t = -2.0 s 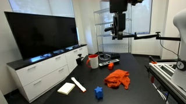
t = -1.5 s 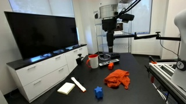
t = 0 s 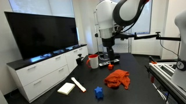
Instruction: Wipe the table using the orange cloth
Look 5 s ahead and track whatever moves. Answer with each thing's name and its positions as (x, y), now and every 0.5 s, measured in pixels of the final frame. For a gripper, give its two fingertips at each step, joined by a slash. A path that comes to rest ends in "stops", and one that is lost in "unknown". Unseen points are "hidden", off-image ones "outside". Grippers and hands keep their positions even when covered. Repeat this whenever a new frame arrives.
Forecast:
orange cloth: (118, 79) (118, 79) (118, 79) (118, 79) (117, 79) (114, 77) (112, 76) (109, 75) (105, 73) (104, 74) (109, 76)
gripper: (110, 58)/(112, 64) (108, 64)/(113, 72) (107, 65)/(113, 73) (110, 68)/(117, 75) (108, 73)/(115, 80) (107, 75)/(112, 80) (107, 76)/(108, 77) (105, 75)/(106, 76) (100, 70)/(101, 71) (100, 73)/(100, 75) (104, 76)/(105, 77)

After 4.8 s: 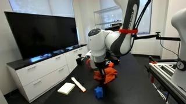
orange cloth: (106, 75) (113, 77) (119, 80) (116, 75) (110, 71) (109, 74) (110, 75) (111, 75) (110, 75) (106, 75) (111, 76)
gripper: (102, 75)/(102, 76) (108, 77)/(109, 79) (114, 80)/(115, 82) (112, 75)/(113, 77) (104, 68)/(105, 69) (104, 75)/(105, 76) (107, 78)/(108, 79) (113, 80)/(114, 81) (104, 71)/(105, 73) (100, 72)/(101, 74) (109, 75)/(109, 76)

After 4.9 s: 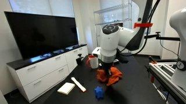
orange cloth: (110, 76) (113, 75) (117, 75) (120, 74) (118, 73) (118, 74) (119, 77) (120, 79) stops
gripper: (105, 74)/(105, 75) (115, 76)/(116, 77) (118, 79)/(119, 80) (114, 73)/(115, 74) (111, 70)/(112, 71) (113, 75)/(114, 77) (116, 79)/(117, 80) (111, 74)/(117, 81) (109, 69)/(115, 80) (104, 57)/(105, 66) (103, 51)/(103, 59)

